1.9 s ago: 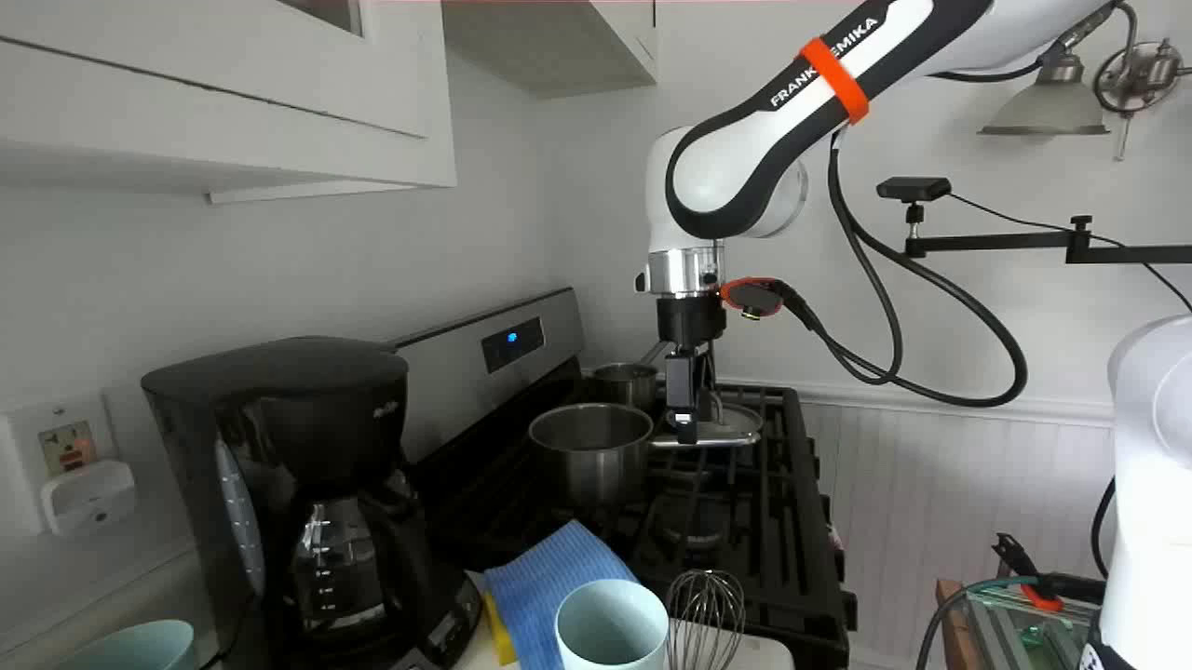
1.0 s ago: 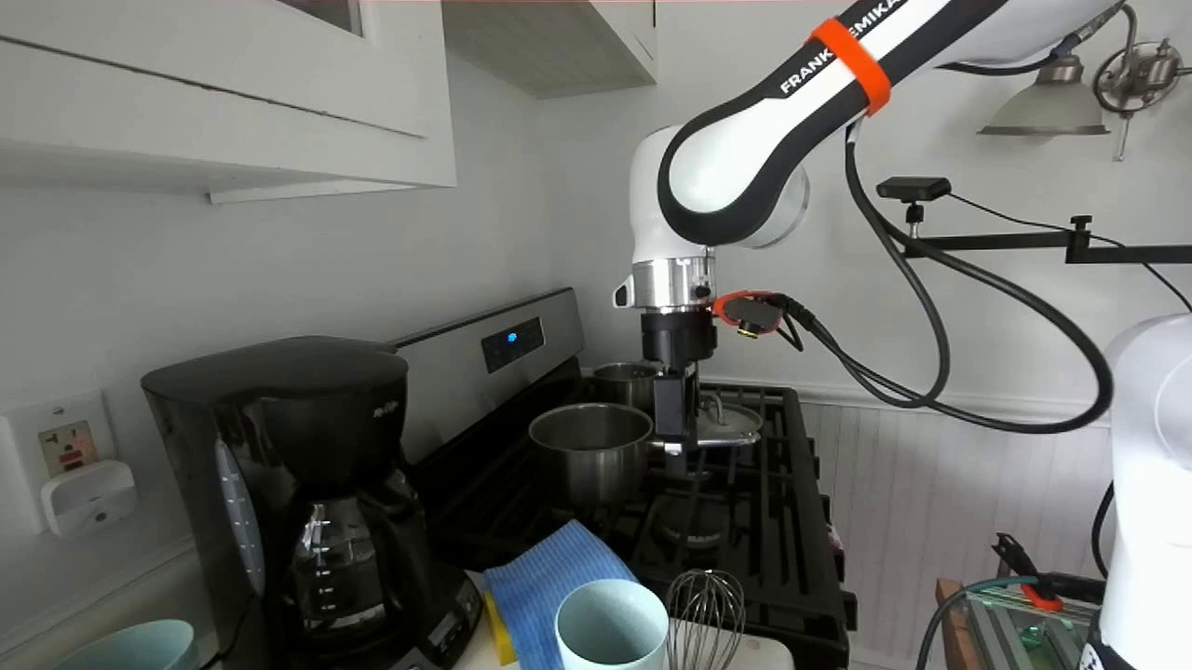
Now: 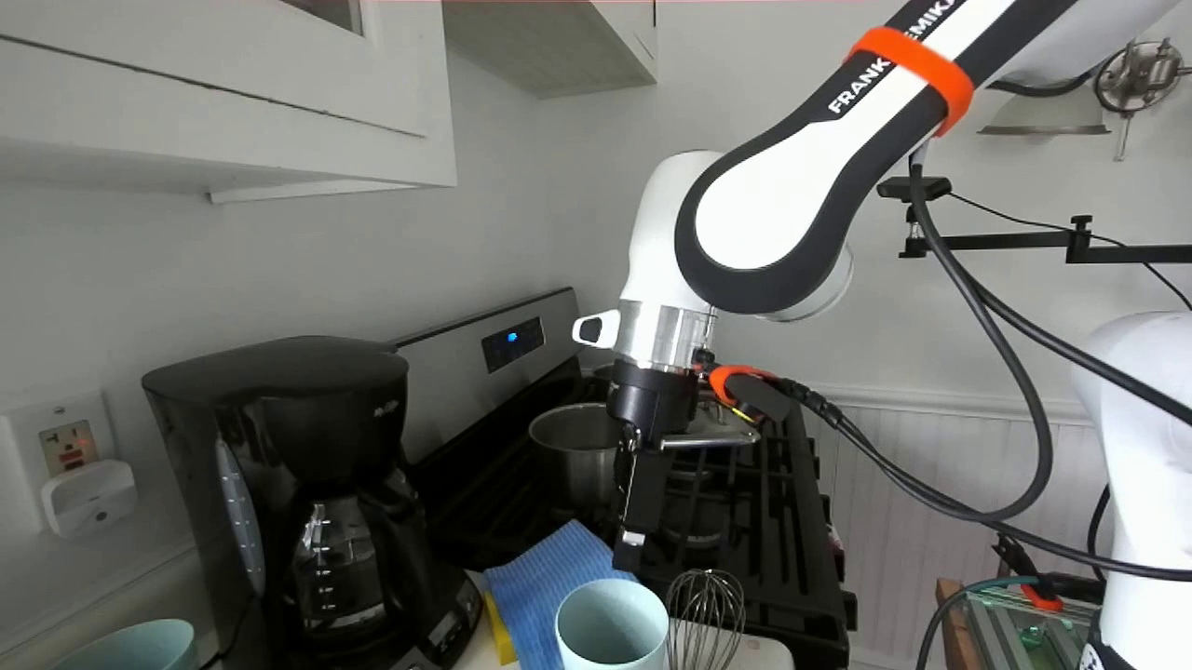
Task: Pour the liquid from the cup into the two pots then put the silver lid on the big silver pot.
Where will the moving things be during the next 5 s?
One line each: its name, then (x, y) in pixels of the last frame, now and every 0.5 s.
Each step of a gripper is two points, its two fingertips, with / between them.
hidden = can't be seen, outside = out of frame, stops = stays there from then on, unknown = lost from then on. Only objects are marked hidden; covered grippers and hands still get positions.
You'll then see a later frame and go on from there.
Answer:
light blue cup: (613, 651) (613, 651) (617, 646) (625, 642) (619, 626) (611, 547) (616, 418) (612, 388) (604, 340) (600, 323) (595, 319)
gripper: (620, 519)/(624, 561) (613, 543)/(620, 586) (619, 570)/(625, 603) (618, 587)/(619, 593) (616, 585)/(616, 588) (609, 490)/(609, 492) (624, 370)/(623, 372) (626, 353)/(626, 354) (616, 307)/(615, 308) (618, 294)/(616, 296) (604, 295)/(603, 297)

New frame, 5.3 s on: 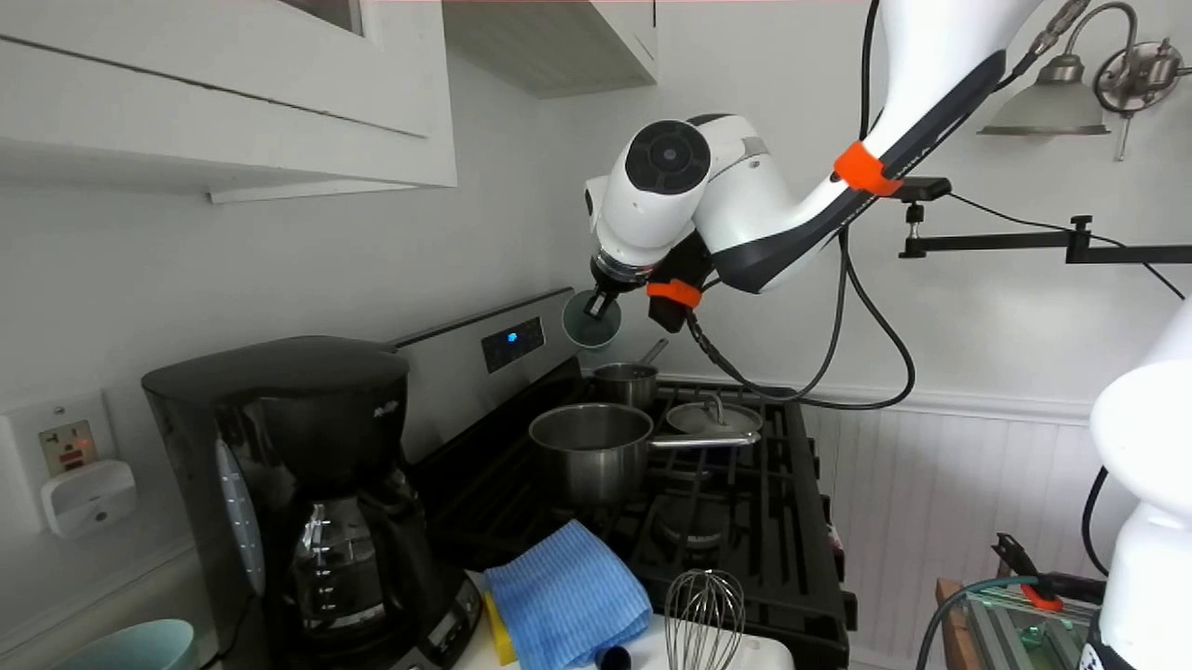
light blue cup: (592, 318) (583, 320) (579, 319) (577, 315) (579, 308) (584, 307) (590, 308) (598, 309) (605, 311) (612, 315) (619, 319)
gripper: (604, 299)/(602, 301) (595, 297)/(594, 300) (591, 299)/(590, 301) (589, 293)/(588, 296) (589, 284)/(588, 286) (593, 284)/(592, 286) (606, 286)/(605, 289) (614, 294)/(613, 296) (620, 292)/(618, 294) (642, 285)/(640, 286) (640, 291)/(638, 292)

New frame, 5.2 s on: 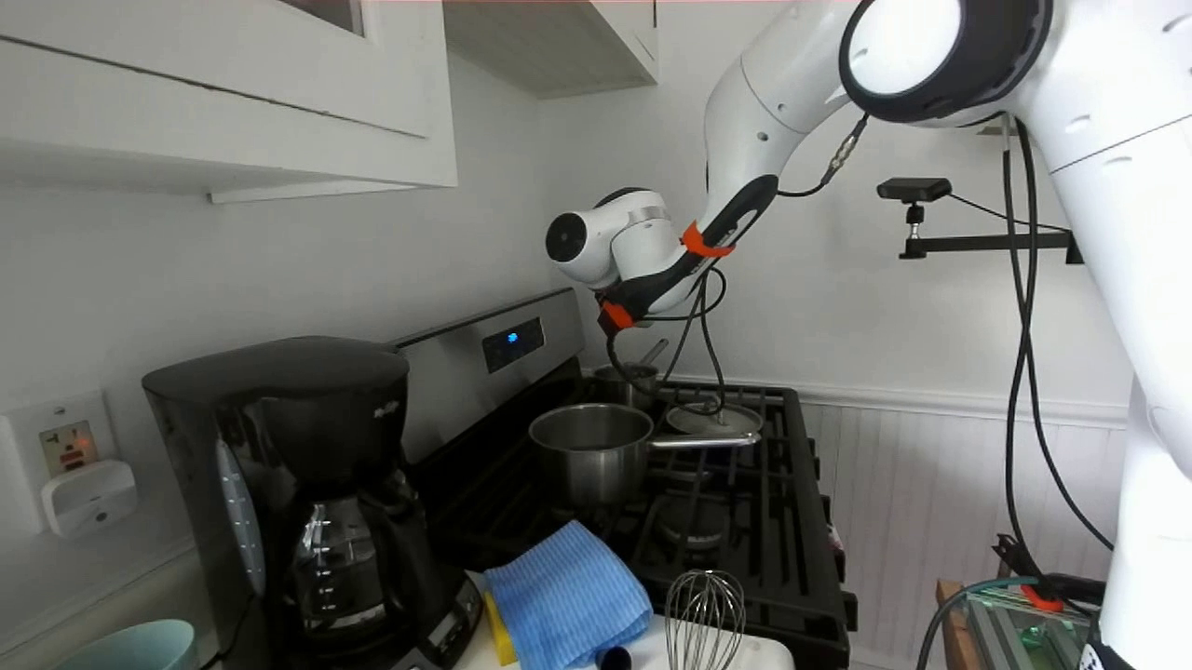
light blue cup: (622, 320) (626, 328) (630, 335) (631, 338) (634, 339) (635, 333) (635, 325) (635, 317) (633, 303) (631, 289) (628, 281)
gripper: (639, 292)/(637, 293) (641, 293)/(639, 294) (640, 292)/(638, 293) (640, 290)/(638, 291) (640, 281)/(638, 282) (637, 273)/(635, 274) stops

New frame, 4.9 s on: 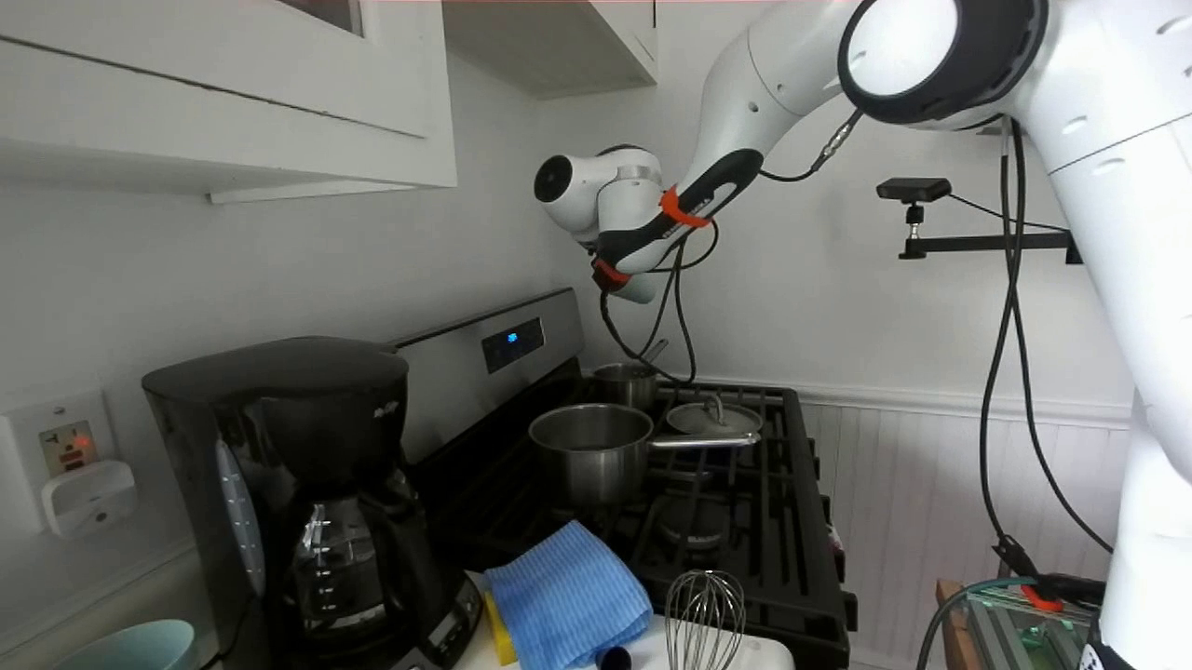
light blue cup: (629, 277) (618, 303) (607, 329) (597, 348) (580, 353) (590, 409) (597, 488) (578, 554) (554, 597) (533, 614) (495, 635)
gripper: (637, 262)/(635, 263) (632, 284)/(630, 285) (618, 313)/(615, 314) (619, 317)/(616, 318) (595, 318)/(593, 319) (603, 358)/(601, 359) (600, 436)/(600, 438) (560, 495)/(560, 497) (548, 525)/(549, 528) (528, 566)/(528, 569) (486, 589)/(485, 593)

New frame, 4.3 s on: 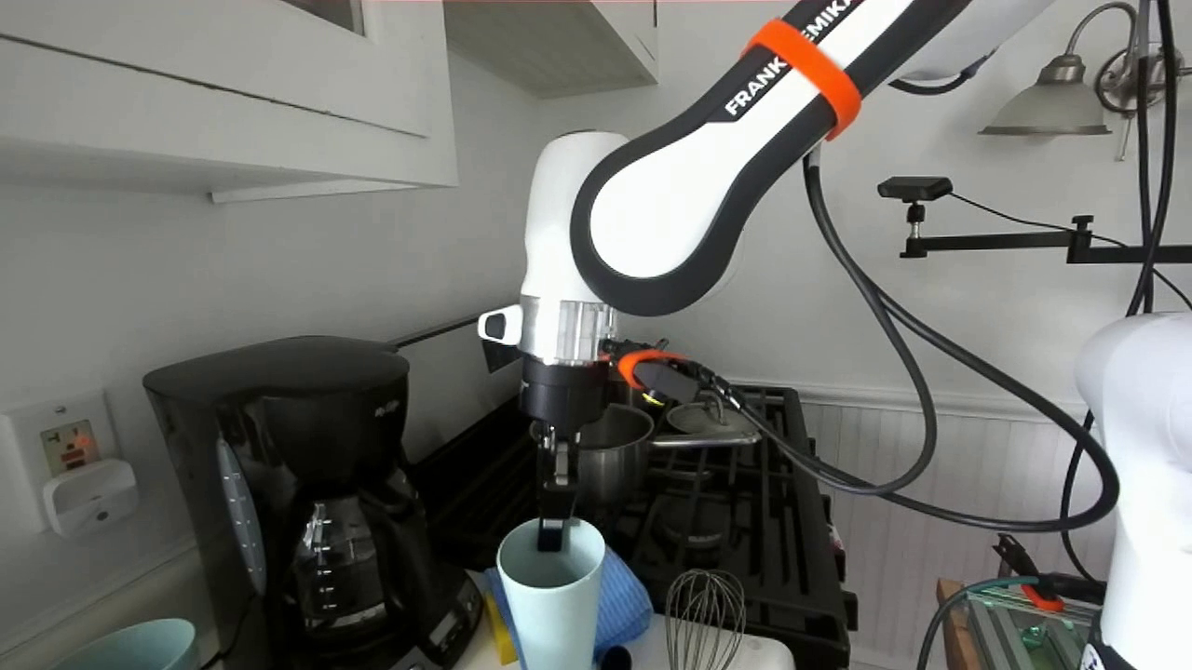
light blue cup: (551, 605) (513, 625) (475, 646) stops
gripper: (549, 539)/(549, 542) (496, 580)/(495, 583) (483, 578)/(475, 596) (509, 493)/(482, 524) (560, 405)/(520, 423) (625, 366)/(579, 380) (646, 360)/(597, 371) (672, 348)/(625, 359) (696, 354)/(653, 364) (709, 363)/(667, 373) (722, 365)/(683, 376)

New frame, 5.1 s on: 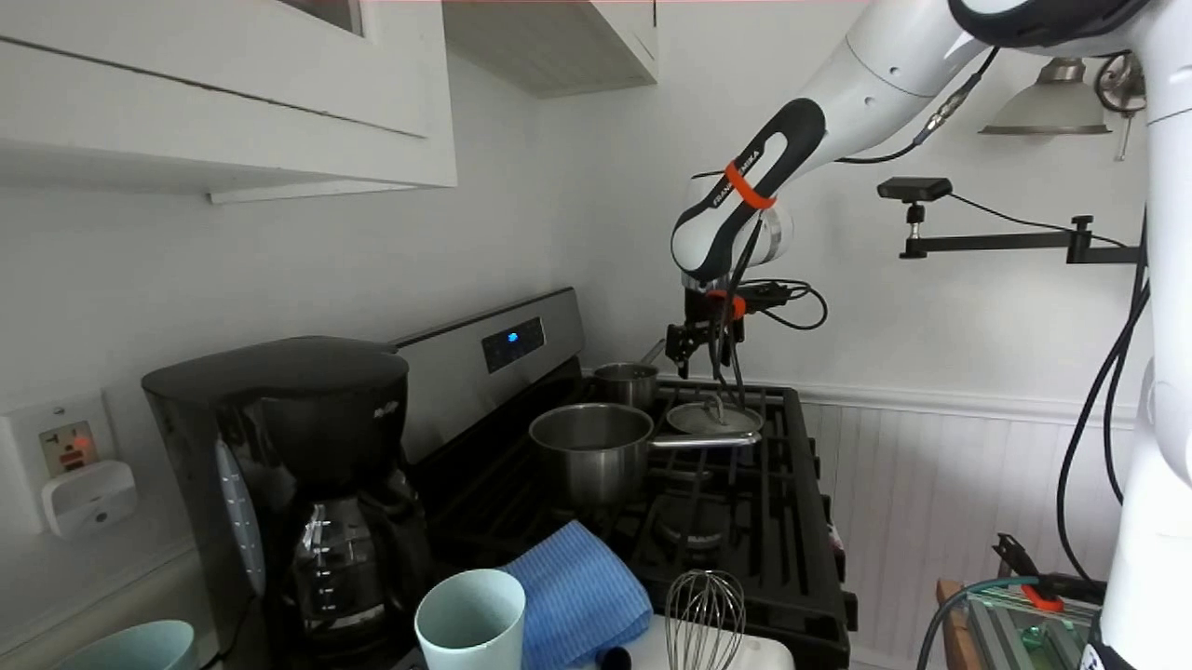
silver pot lid: (713, 417) (713, 417) (713, 417) (712, 417) (712, 417) (708, 411) (690, 381) (654, 376) (615, 387) (592, 405) (592, 413)
gripper: (725, 365)/(686, 377) (734, 377)/(699, 391) (734, 393)/(699, 407) (728, 402)/(704, 412) (719, 406)/(713, 409) (716, 404)/(713, 406) (699, 370)/(695, 371) (662, 352)/(659, 354) (620, 374)/(617, 376) (595, 388)/(593, 391) (595, 395)/(593, 399)

